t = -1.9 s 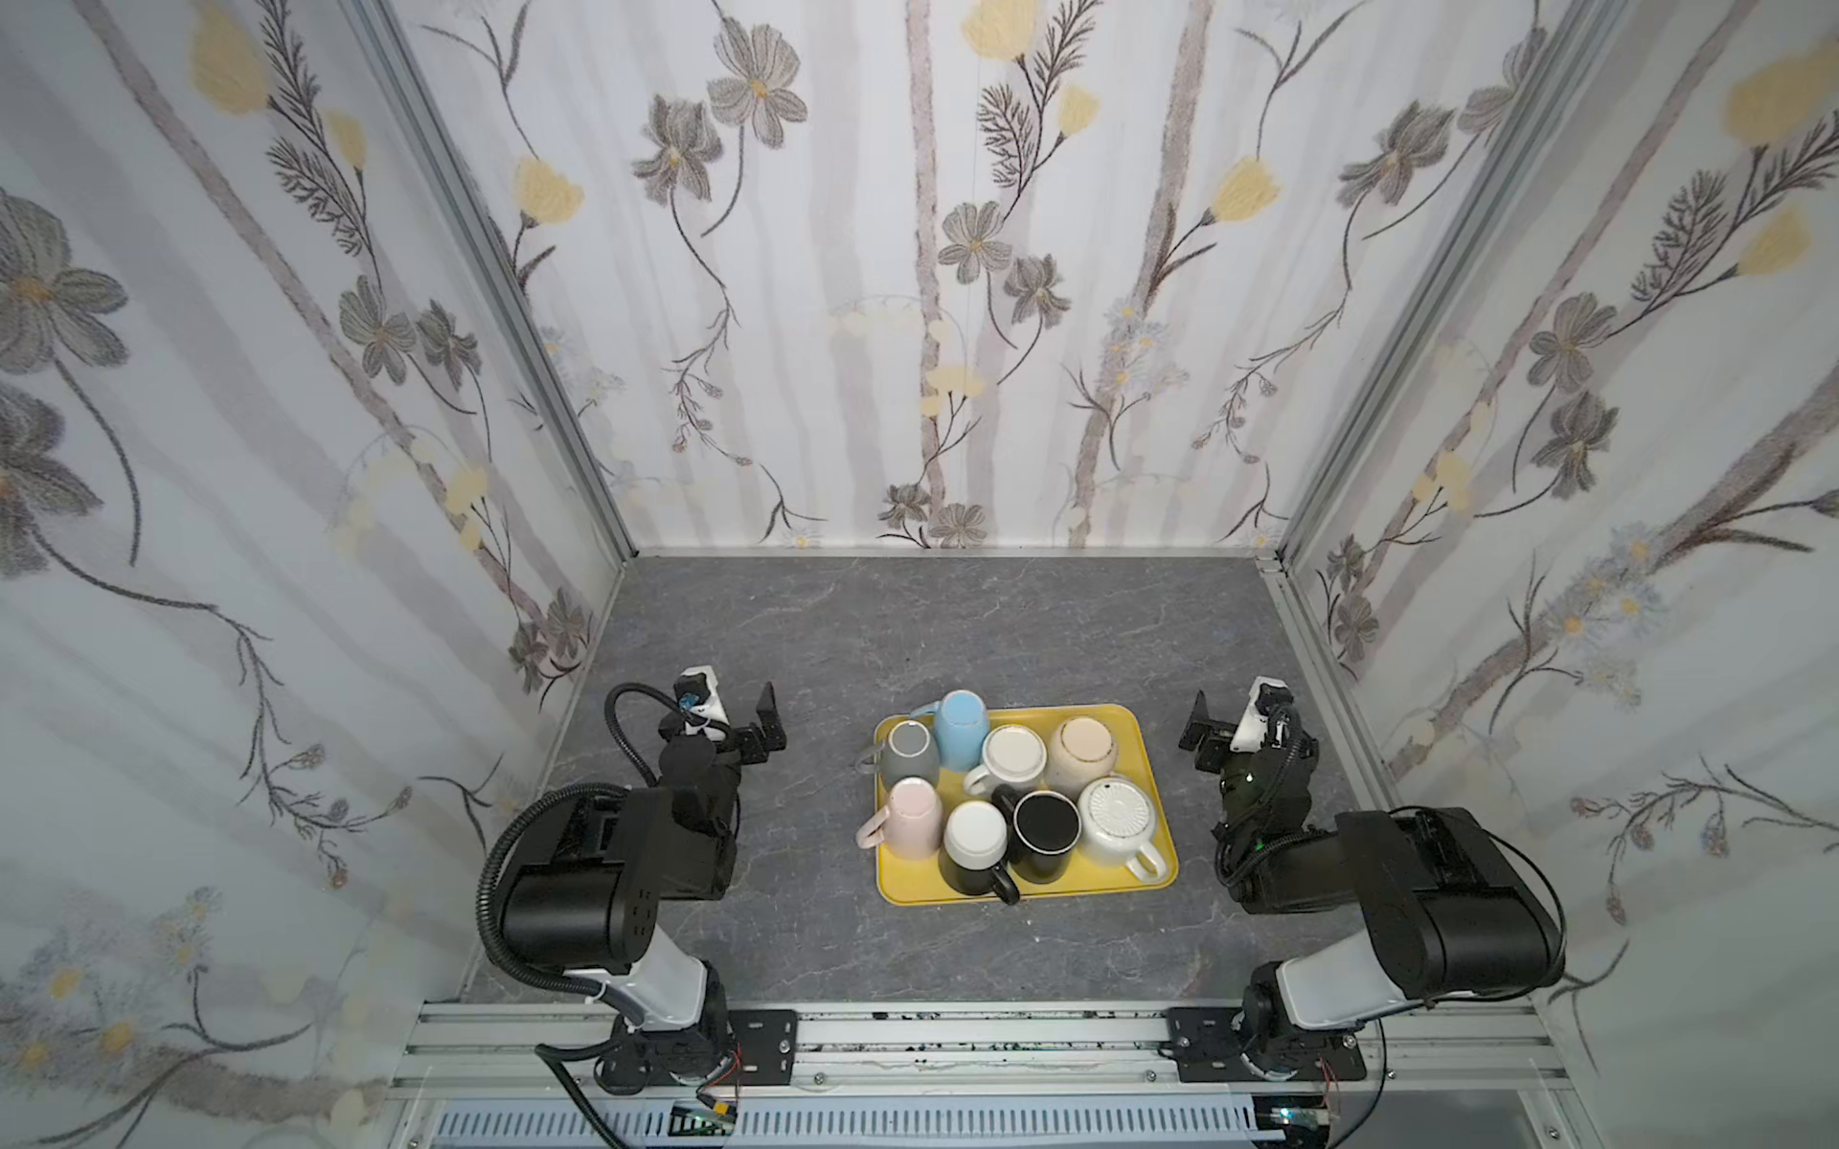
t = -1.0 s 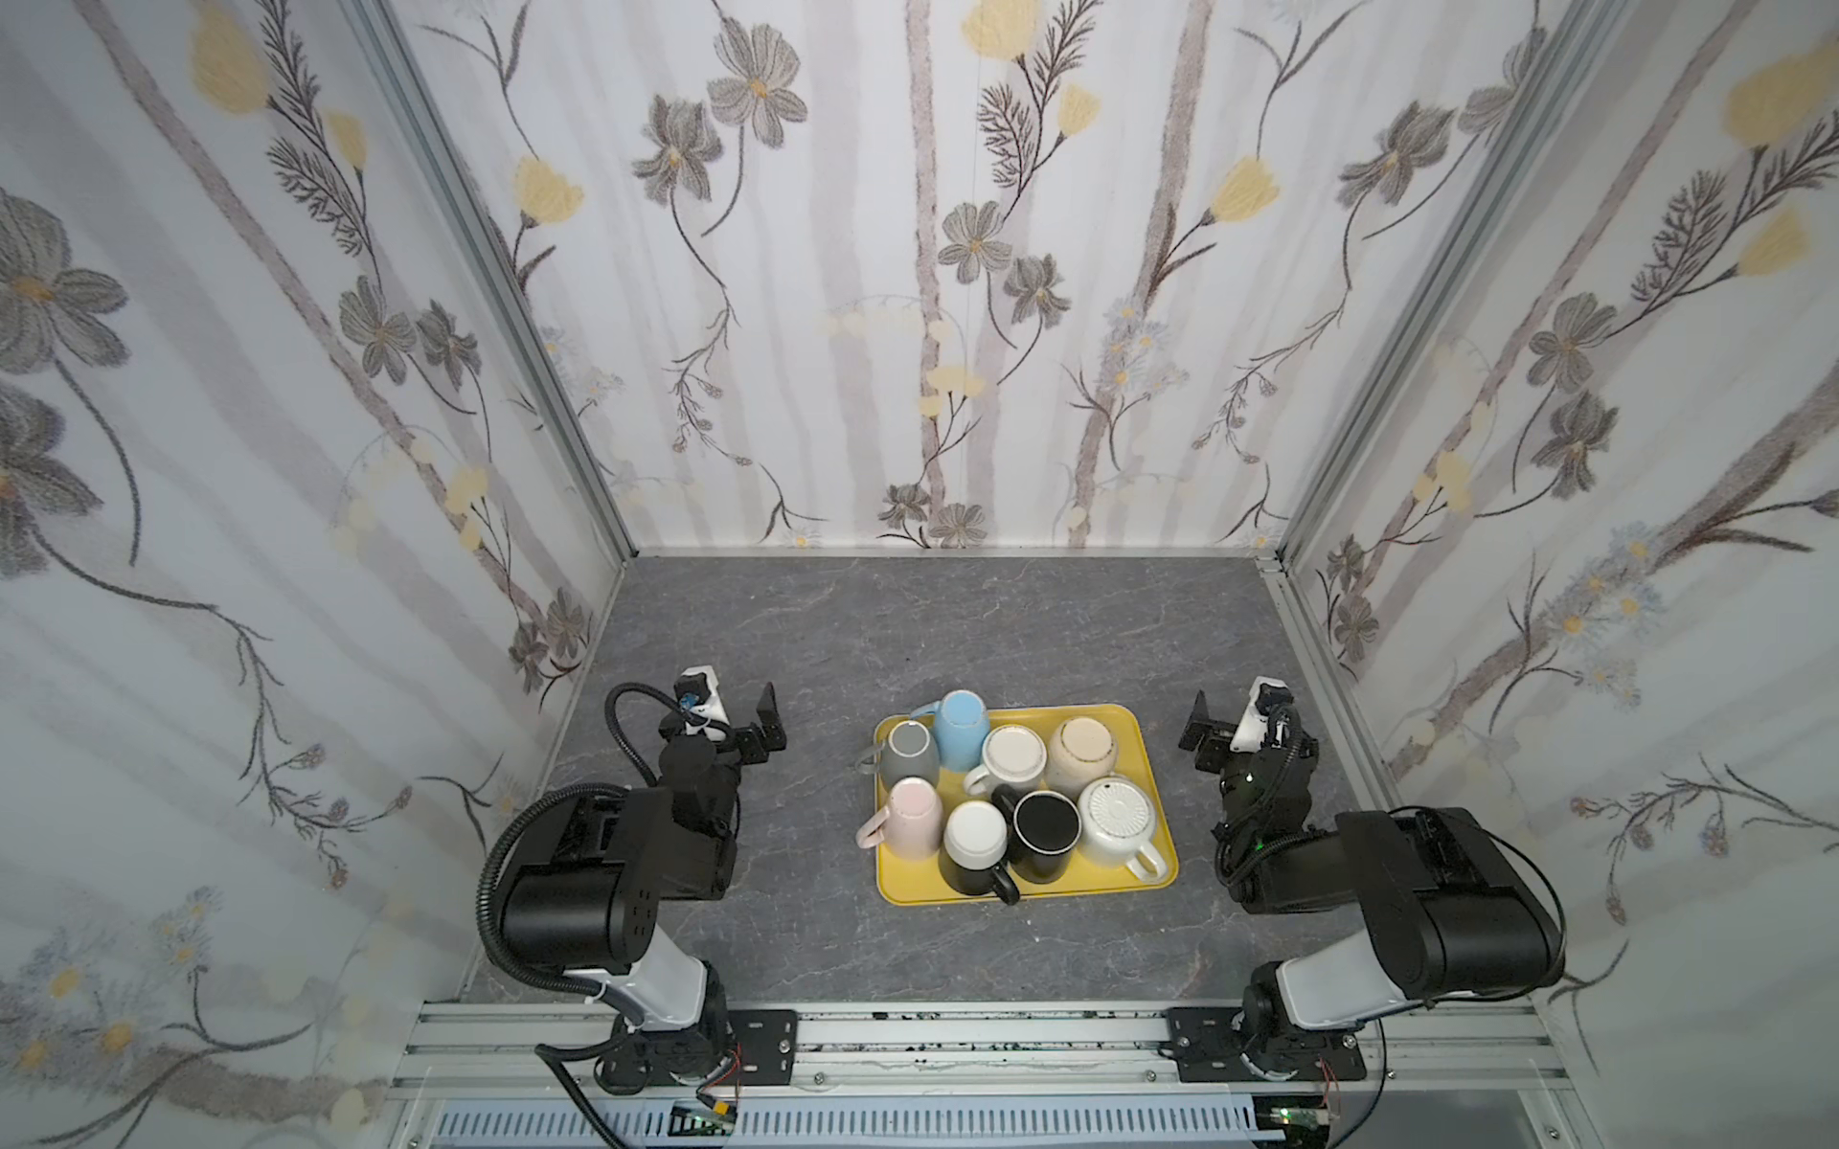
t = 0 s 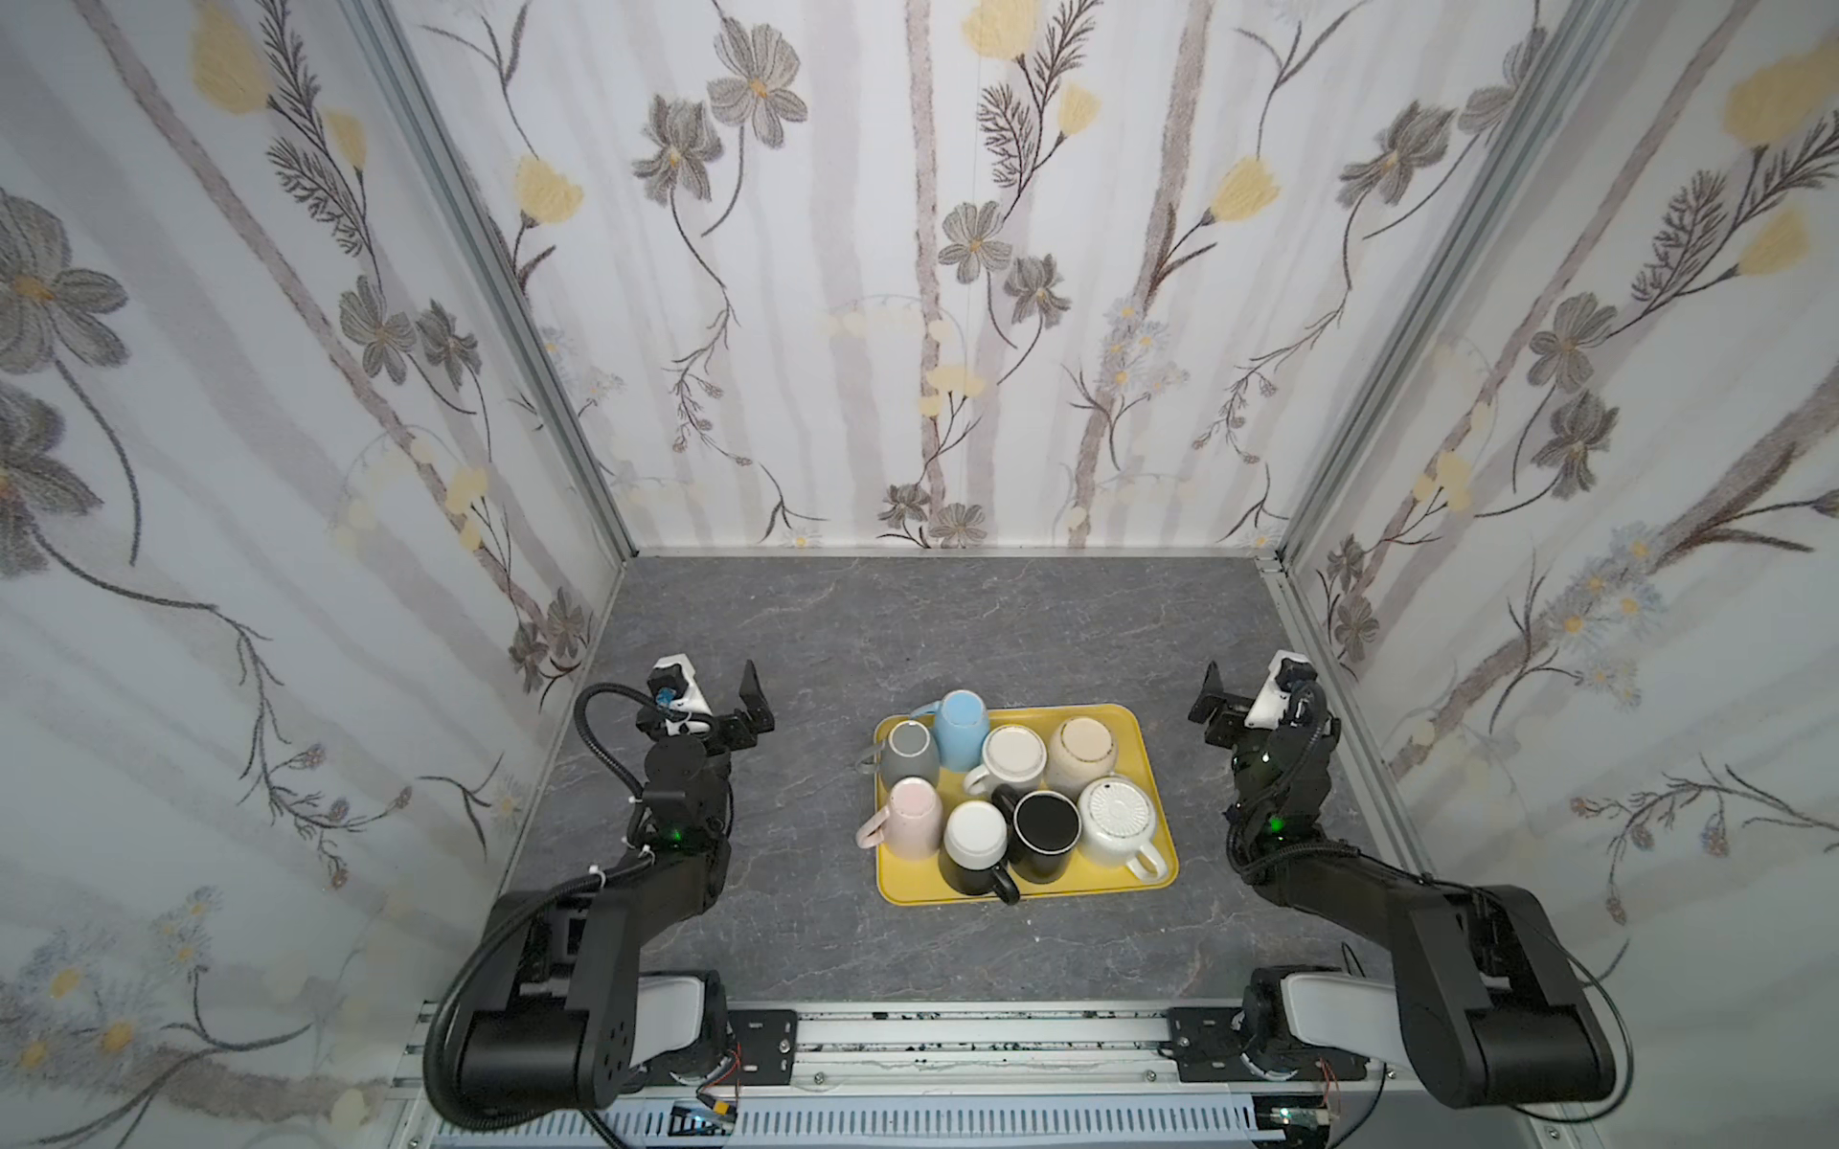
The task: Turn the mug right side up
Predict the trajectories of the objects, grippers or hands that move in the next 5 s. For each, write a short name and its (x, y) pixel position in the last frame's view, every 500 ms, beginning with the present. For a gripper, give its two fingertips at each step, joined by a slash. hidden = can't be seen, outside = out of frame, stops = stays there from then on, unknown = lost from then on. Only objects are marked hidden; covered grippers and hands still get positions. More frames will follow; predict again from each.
yellow tray: (1020, 804) (1020, 804) (1019, 804) (1008, 797) (969, 761) (905, 716) (858, 683) (836, 666) stops
large white mug: (1118, 824) (1118, 824) (1117, 823) (1098, 805) (1053, 767) (986, 708) (935, 662) (911, 641) stops
black and white mug: (977, 850) (977, 850) (976, 850) (965, 843) (924, 803) (870, 758) (830, 720) (810, 701) stops
black mug: (1043, 833) (1043, 833) (1042, 832) (1029, 823) (984, 782) (924, 731) (878, 692) (856, 672) stops
pink mug: (908, 819) (908, 819) (907, 818) (898, 814) (860, 776) (805, 744) (762, 714) (741, 698) stops
gray mug: (905, 758) (905, 758) (904, 758) (893, 754) (856, 718) (792, 691) (746, 666) (724, 652) stops
light blue mug: (960, 727) (960, 727) (959, 727) (945, 724) (908, 692) (842, 658) (791, 631) (767, 618) stops
small cream mug: (1011, 764) (1011, 764) (1011, 764) (997, 757) (957, 723) (891, 683) (842, 649) (819, 632) stops
beige mug: (1080, 755) (1080, 755) (1080, 755) (1066, 741) (1022, 706) (949, 657) (896, 619) (871, 600) stops
robot's left gripper: (672, 681)/(745, 665) (735, 730)/(773, 710) (823, 872)/(856, 852) (874, 904)/(895, 884) (875, 882)/(878, 879) (830, 829)/(832, 826) (823, 792)/(827, 787) (816, 752)/(825, 742) (826, 746)/(846, 734) (860, 766)/(888, 753) (866, 768)/(897, 754)
robot's right gripper: (1211, 665)/(1286, 682) (1186, 747)/(1221, 766) (1148, 820)/(1183, 839) (1139, 812)/(1152, 818) (1103, 782)/(1105, 783) (1031, 705)/(1032, 705) (977, 647)/(979, 647) (960, 628)/(971, 630) (962, 621)/(989, 615) (927, 649)/(951, 633) (933, 653)/(942, 646)

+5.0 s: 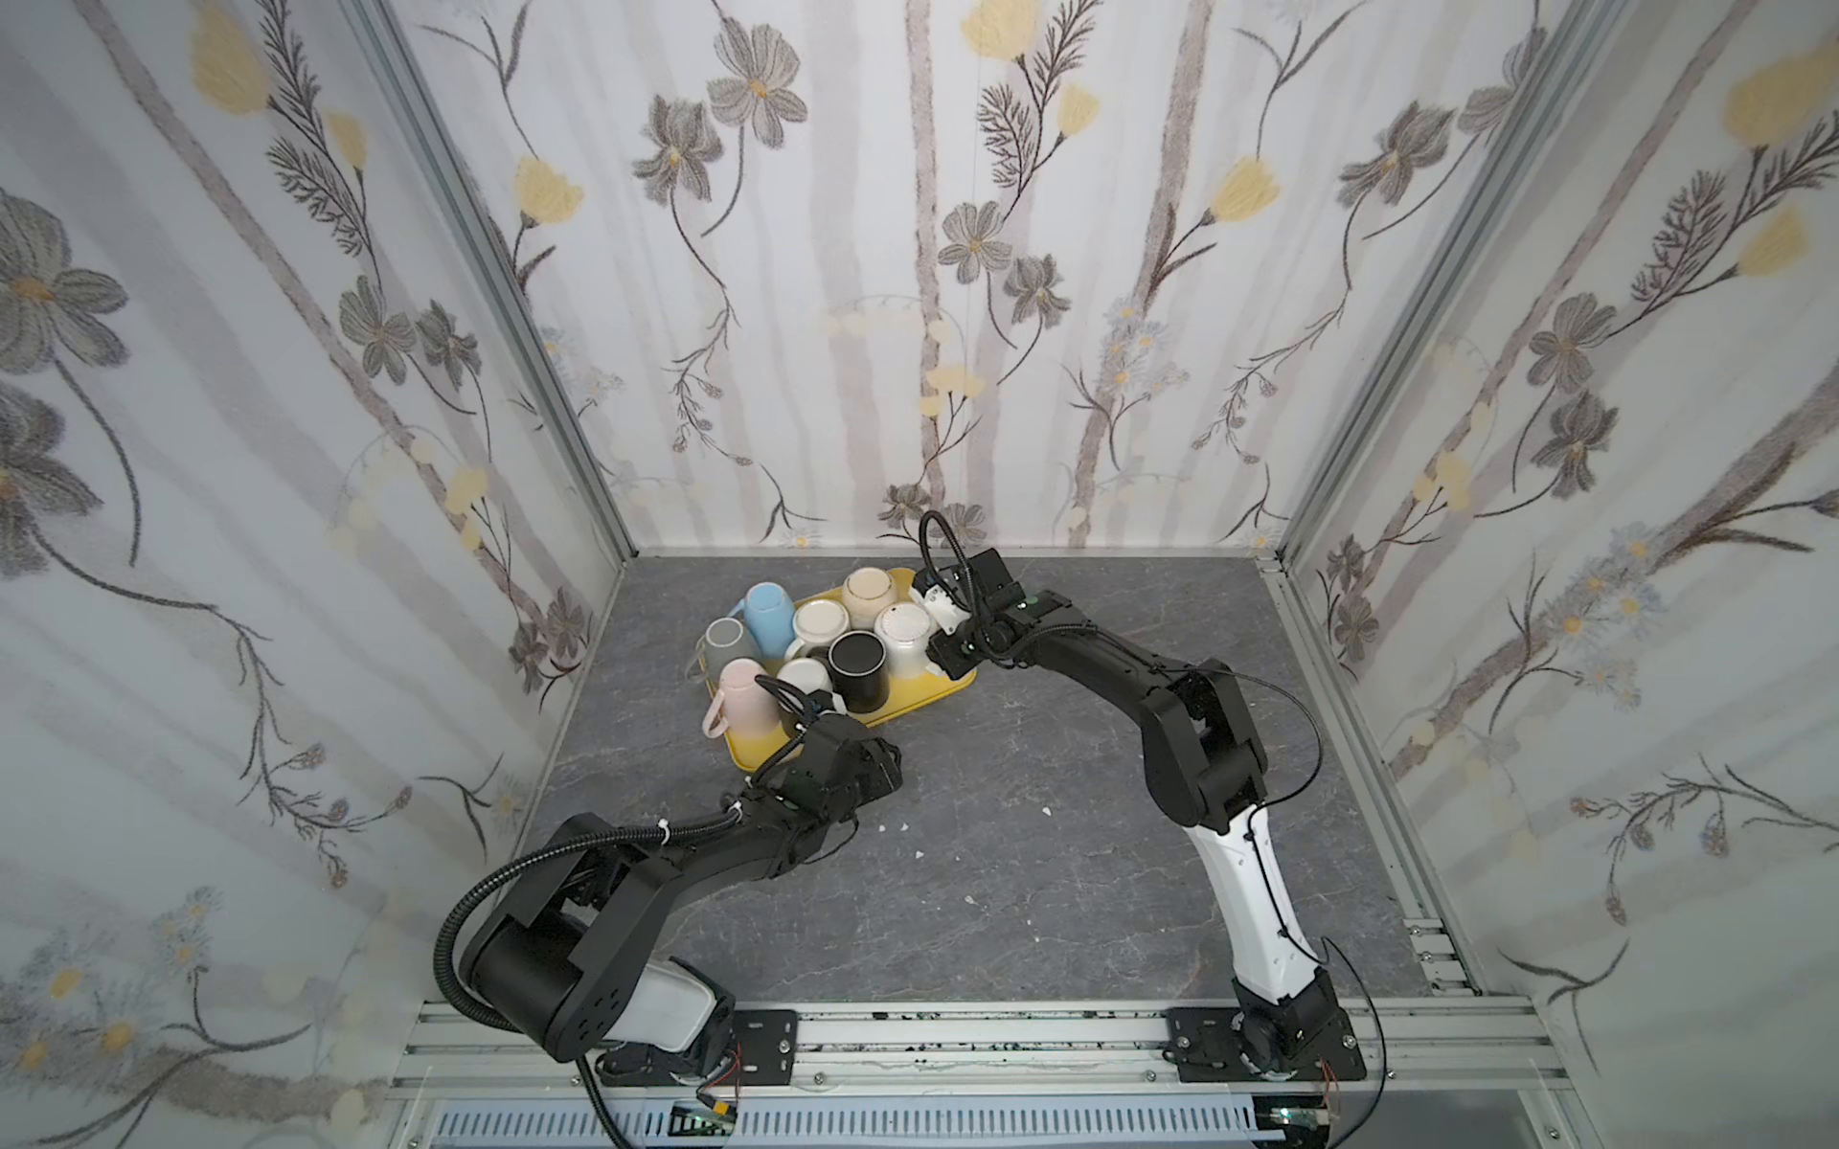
large white mug: (905, 638) (911, 632) (921, 632) (929, 600) (929, 580) (917, 577) (937, 569) (1006, 572) (1031, 609) (1043, 641) (1041, 647)
robot's left gripper: (866, 768)/(897, 754) (862, 759)/(895, 745) (863, 755)/(898, 741) (904, 722)/(926, 708) (914, 659)/(929, 646) (929, 626)/(936, 620) (939, 617)/(942, 615) (988, 611)/(994, 611) (1009, 609)/(1014, 613) (1011, 643)/(1013, 648) (1010, 636)/(1013, 645)
robot's right gripper: (932, 653)/(942, 646) (939, 648)/(943, 645) (939, 654)/(944, 652) (955, 623)/(959, 624) (960, 613)/(962, 613) (946, 616)/(946, 617) (966, 619)/(973, 618) (1060, 643)/(1084, 648) (1108, 699)/(1137, 707) (1119, 714)/(1150, 723) (1115, 721)/(1146, 731)

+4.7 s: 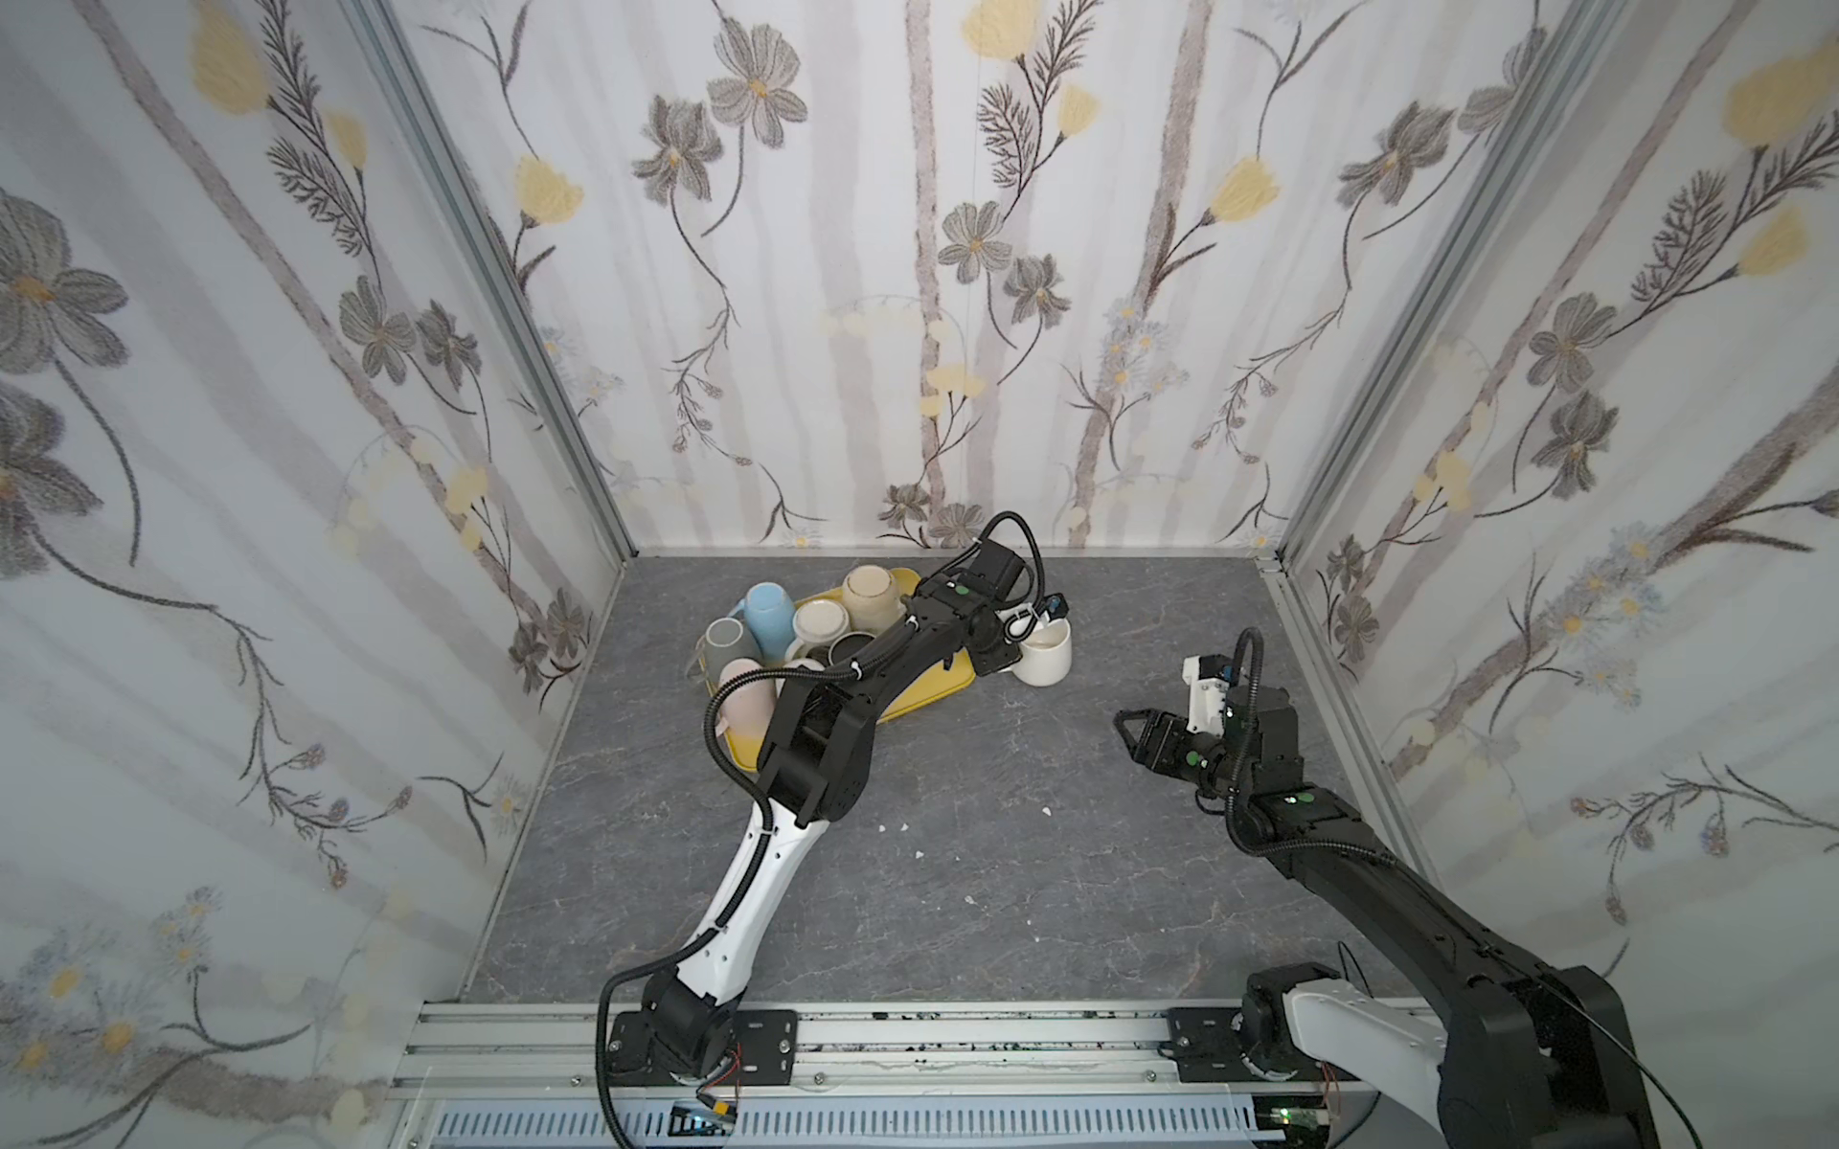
black and white mug: (810, 701) (810, 701) (810, 701) (810, 701) (810, 701) (810, 700) (811, 698) (816, 697) (832, 687) (844, 649) (834, 637)
robot's left gripper: (1008, 647)/(1010, 652) (1004, 618)/(1014, 649) (980, 587)/(1003, 631) (837, 627)/(887, 647) (736, 715)/(784, 698) (736, 722)/(784, 704) (730, 720)/(779, 701) (734, 732)/(782, 712) (752, 738)/(795, 719) (806, 737)/(827, 718) (828, 704)/(831, 687)
robot's right gripper: (1116, 718)/(1147, 728) (1113, 724)/(1144, 734) (1085, 719)/(1115, 725) (966, 722)/(996, 717) (841, 726)/(869, 713) (819, 730)/(843, 716) (839, 718)/(841, 716) (846, 715)/(850, 710) (860, 704)/(865, 700) (863, 678)/(868, 676) (863, 661)/(867, 660)

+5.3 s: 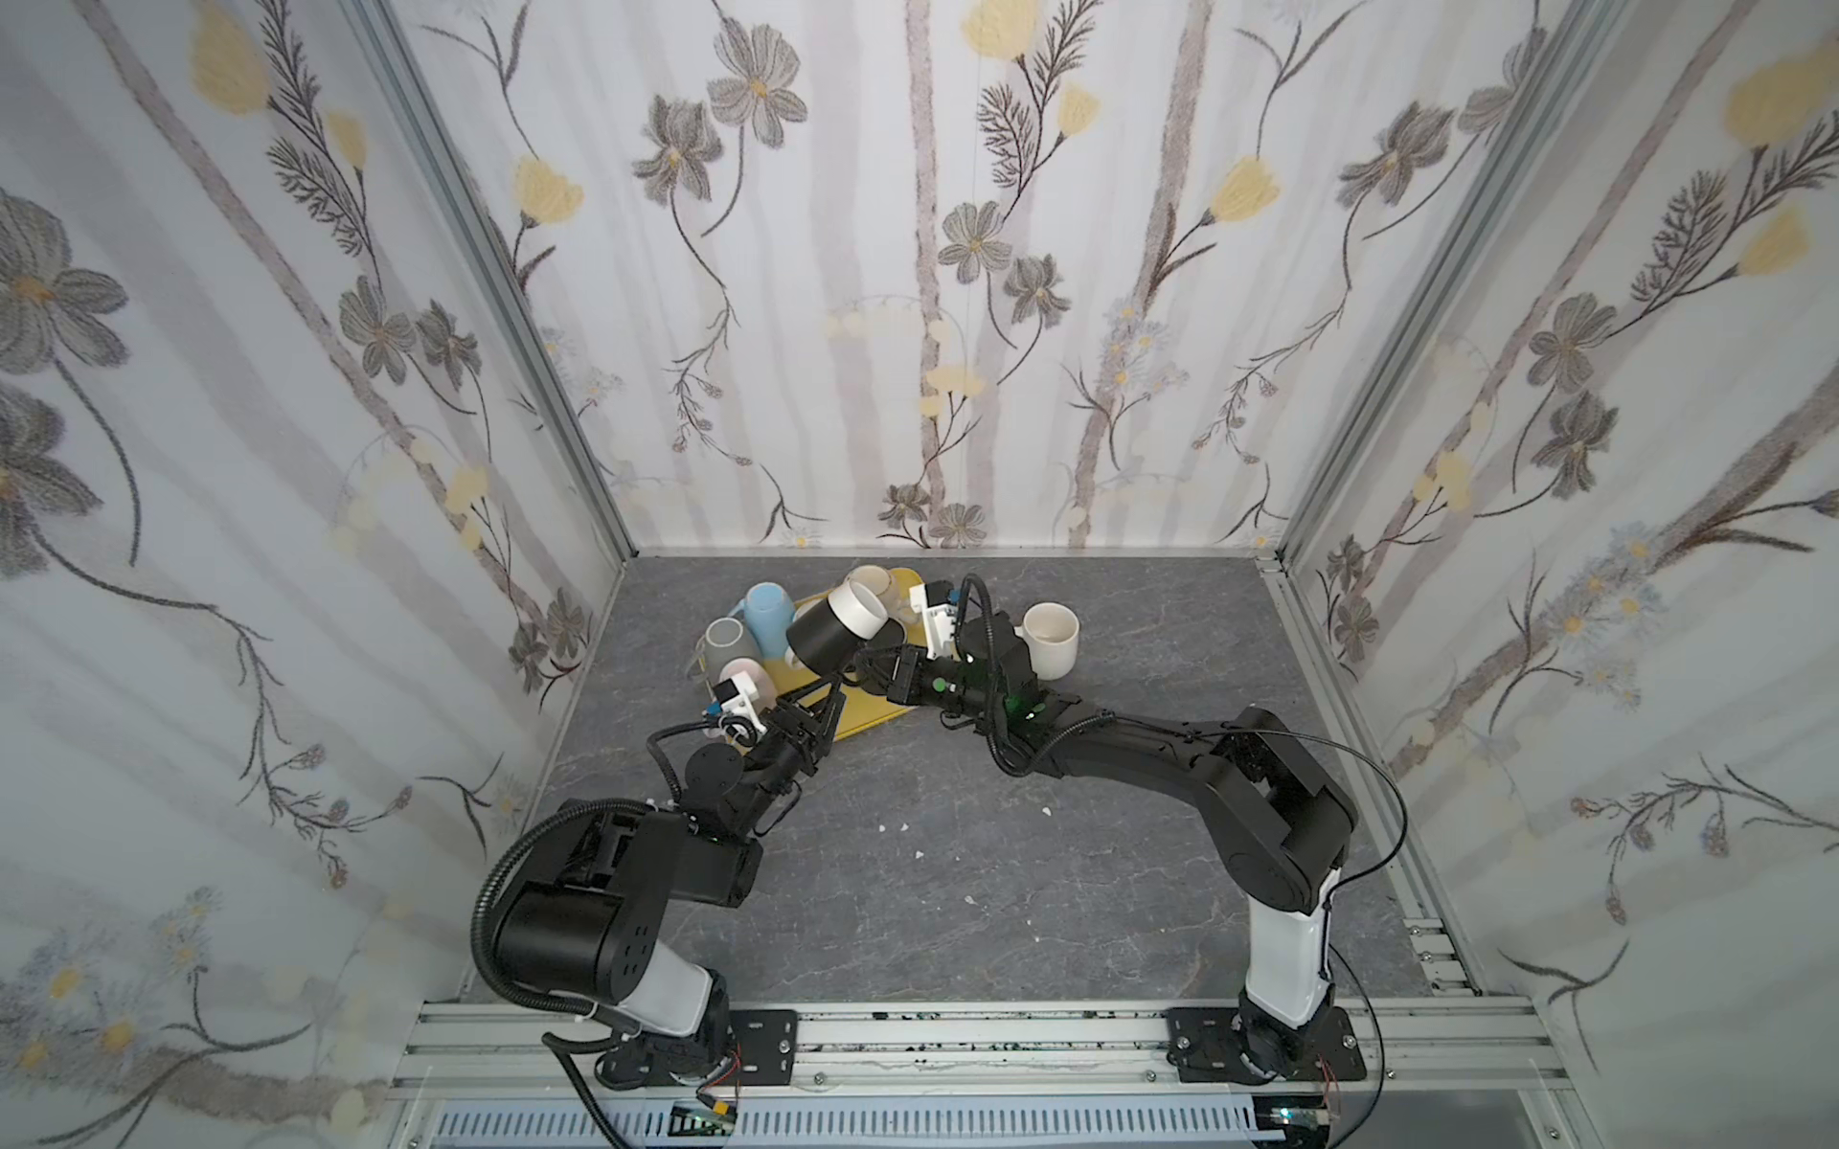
black and white mug: (836, 629) (842, 626) (861, 598) (922, 577) (1057, 609) (1083, 687) (1066, 705) (1054, 687) stops
robot's left gripper: (838, 692)/(836, 676) (858, 668)/(856, 660) (863, 640)/(863, 638) (914, 621)/(918, 621) (1026, 642)/(1031, 646) (1049, 694)/(1053, 699) (1030, 706)/(1032, 712) (1021, 686)/(1023, 692) (996, 651)/(1008, 684) (963, 608)/(993, 644) (829, 610)/(861, 612)
robot's right gripper: (856, 658)/(860, 658) (857, 662)/(860, 662) (858, 644)/(867, 644) (947, 641)/(968, 635) (1085, 671)/(1114, 670) (1139, 721)/(1169, 725) (1141, 734)/(1172, 739) (1138, 738)/(1168, 745) (1135, 701)/(1164, 707) (1101, 687)/(1131, 690) (991, 678)/(1023, 677)

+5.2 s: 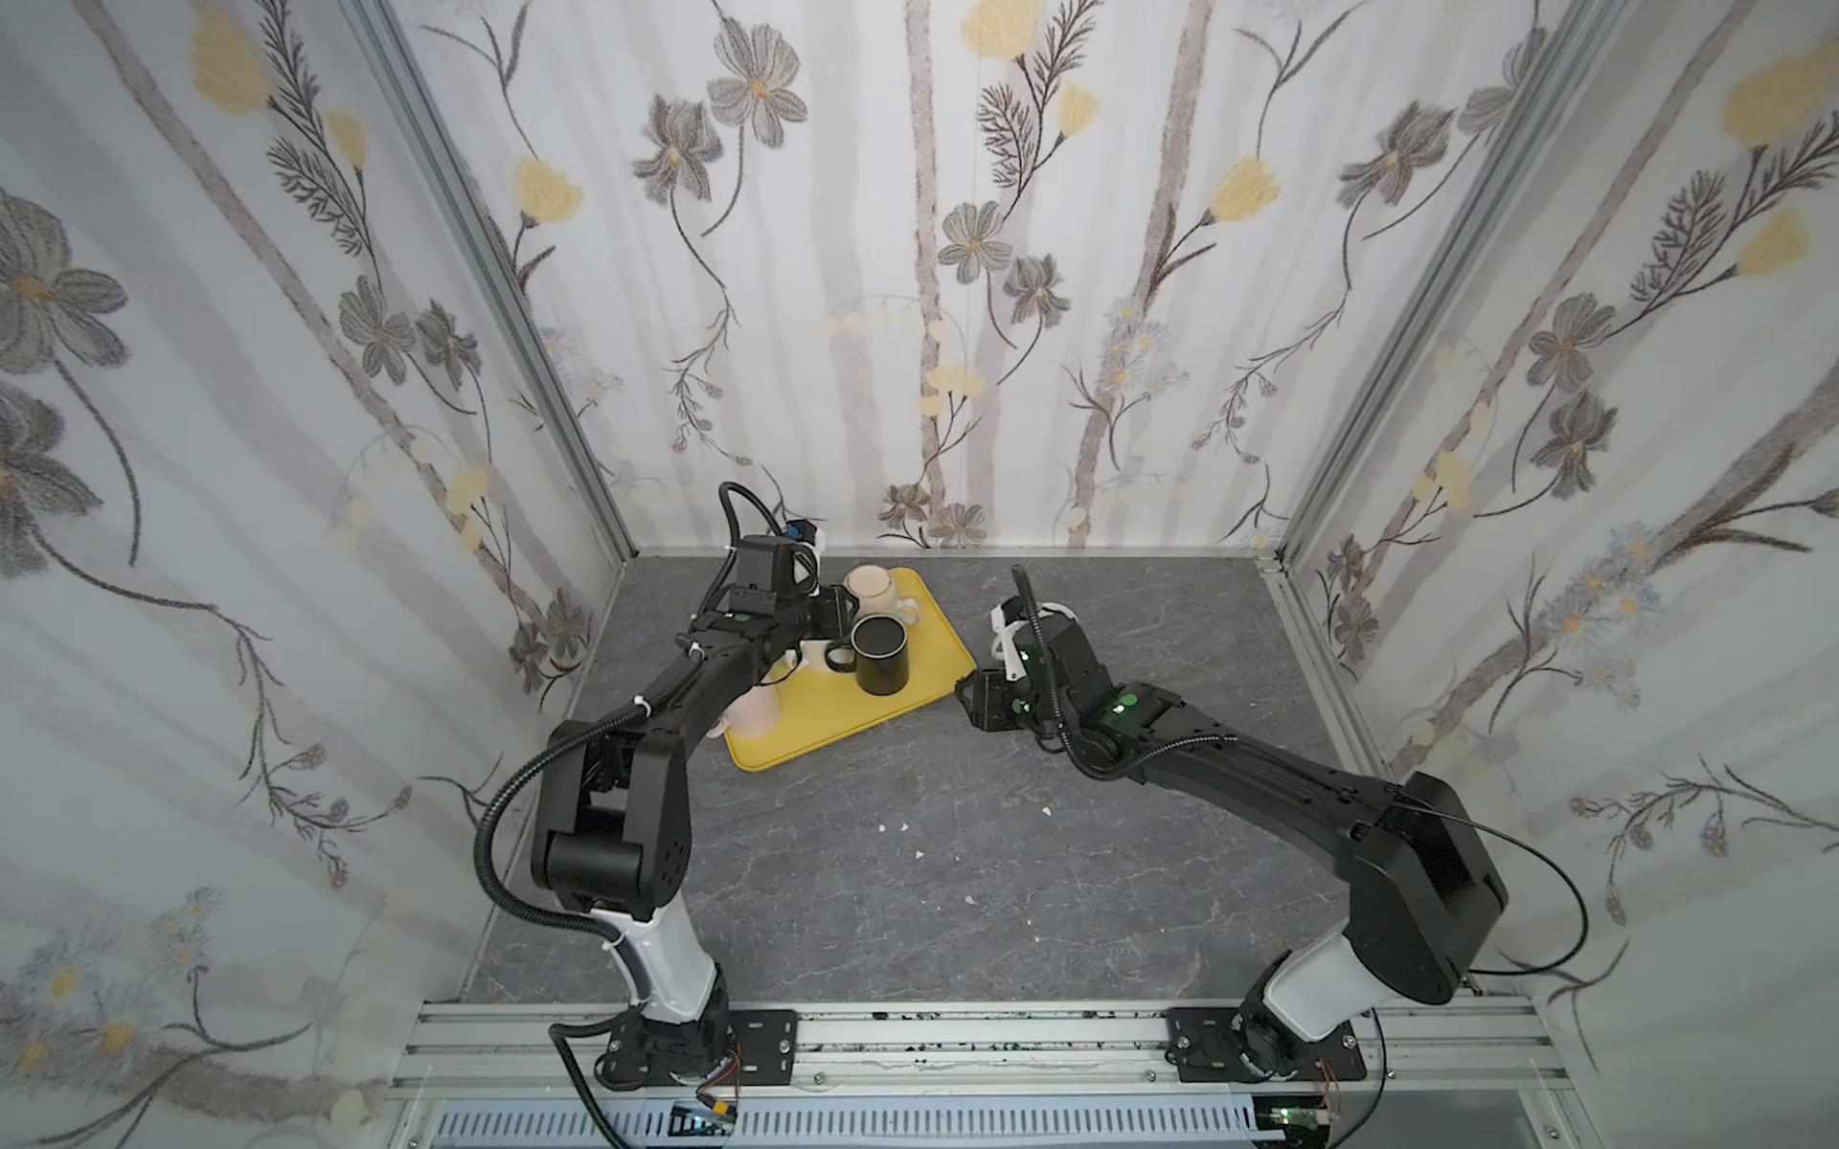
black mug: (879, 655) (883, 657) (892, 662) (905, 661) (905, 658) (905, 655) (905, 652) (908, 649) (896, 623) (886, 578) (871, 559)
small cream mug: (819, 632) (822, 642) (829, 667) (848, 689) (830, 681) stops
robot's left gripper: (832, 605)/(858, 604) (844, 621)/(865, 618) (853, 652)/(874, 647) (853, 673)/(877, 667) (815, 658)/(842, 653) (793, 656)/(824, 651) (792, 659)/(823, 655) (792, 671)/(823, 665) (795, 688)/(827, 681) (809, 658)/(847, 653) (829, 617)/(851, 613)
robot's right gripper: (957, 689)/(988, 688) (903, 714)/(932, 712) (889, 681)/(915, 681) (903, 673)/(930, 673) (883, 670)/(930, 668) (904, 673)/(939, 668) (912, 670)/(936, 664) (925, 663)/(929, 662) (917, 638)/(923, 636) (904, 605)/(911, 604) (888, 582)/(892, 582)

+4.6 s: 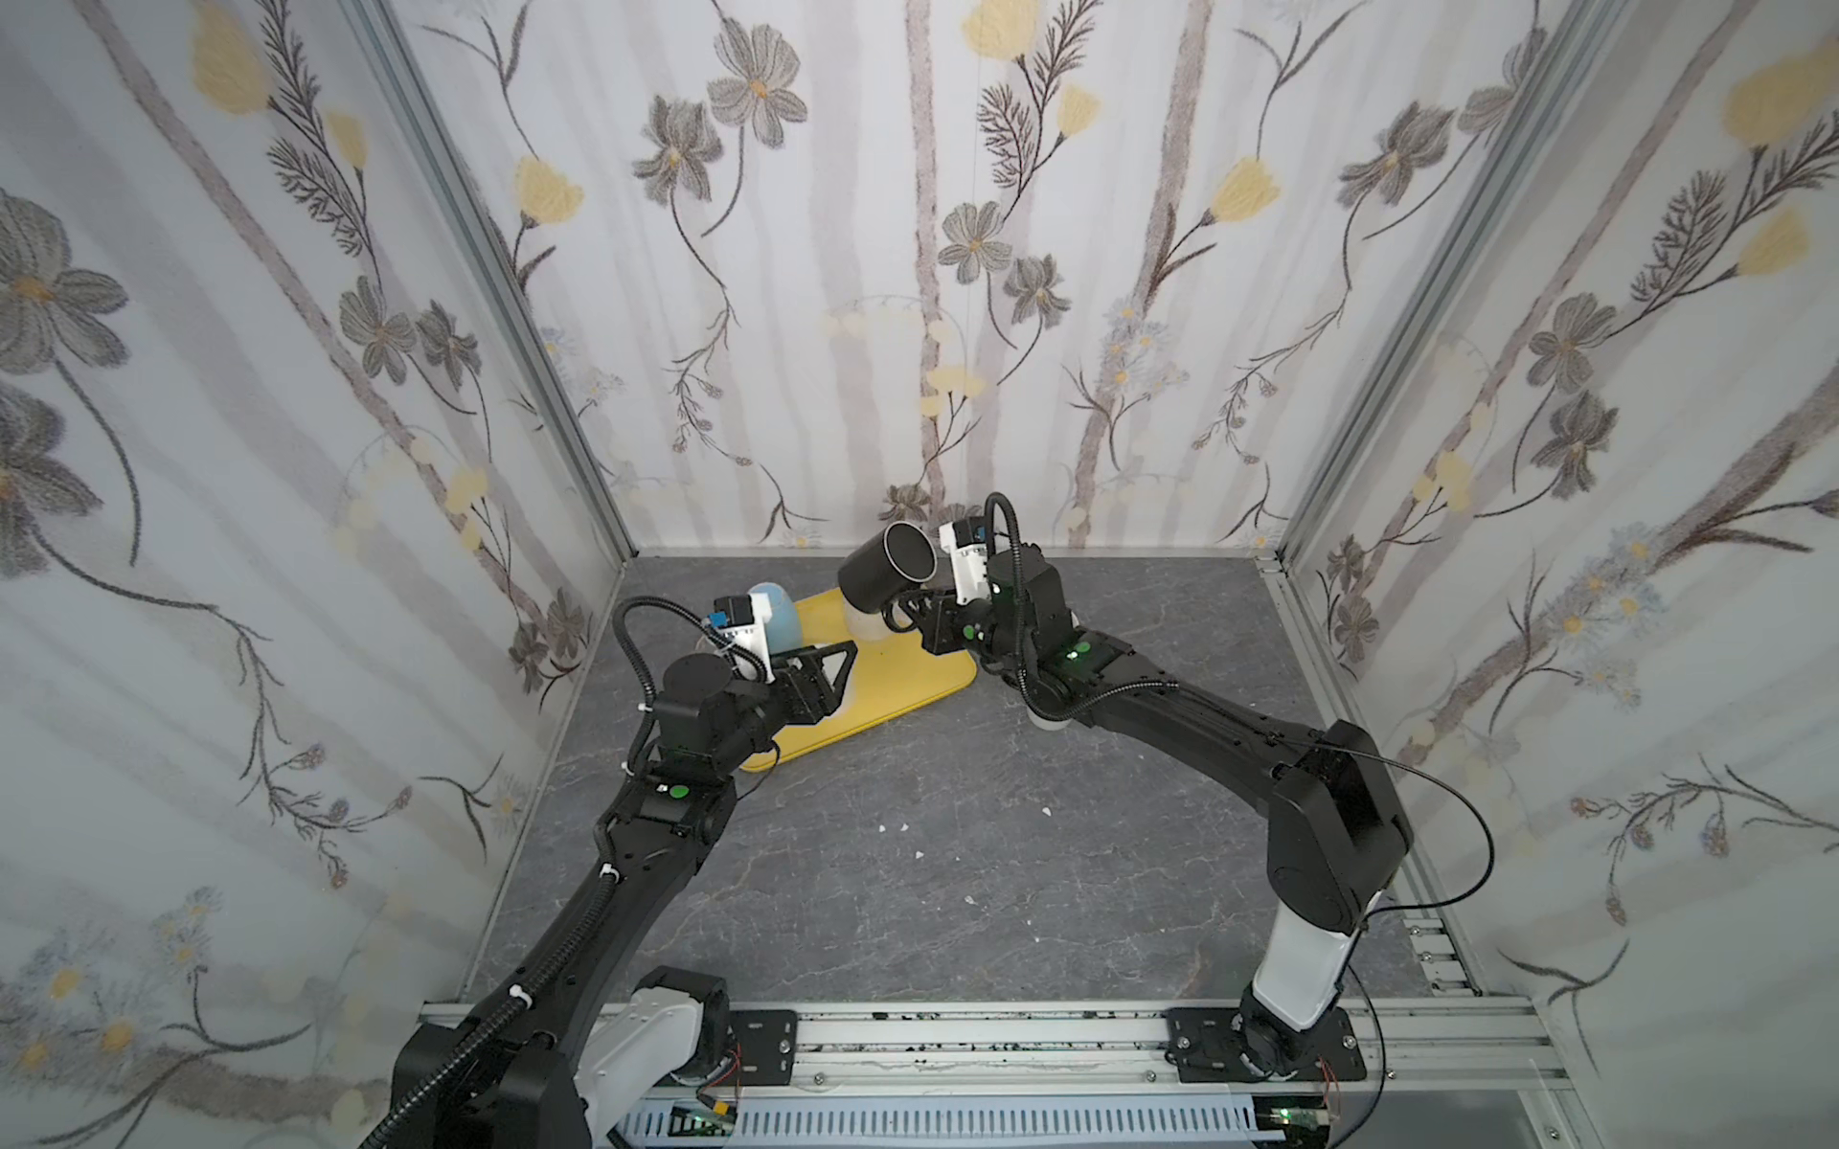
black mug: (885, 569) (867, 557) (850, 544) (872, 556) (953, 604) (1034, 652) (1062, 710) (1054, 753) stops
robot's left gripper: (817, 650)/(853, 646) (829, 610)/(848, 606) (838, 584)/(845, 584) (851, 583)/(852, 584) (887, 608)/(891, 609) (1002, 682)/(1007, 686) (1045, 728)/(1049, 734) (1024, 757)/(1026, 763) (1022, 746)/(1024, 752) (1011, 695)/(1025, 735) (913, 629)/(951, 652)
robot's right gripper: (902, 599)/(908, 598) (885, 578)/(889, 578) (871, 576)/(873, 575) (871, 574)/(873, 572) (964, 590)/(976, 588) (1076, 615)/(1098, 622) (1127, 643)/(1153, 652) (1140, 666)/(1167, 678) (1136, 673)/(1162, 685) (1135, 672)/(1161, 683) (1064, 685)/(1091, 690)

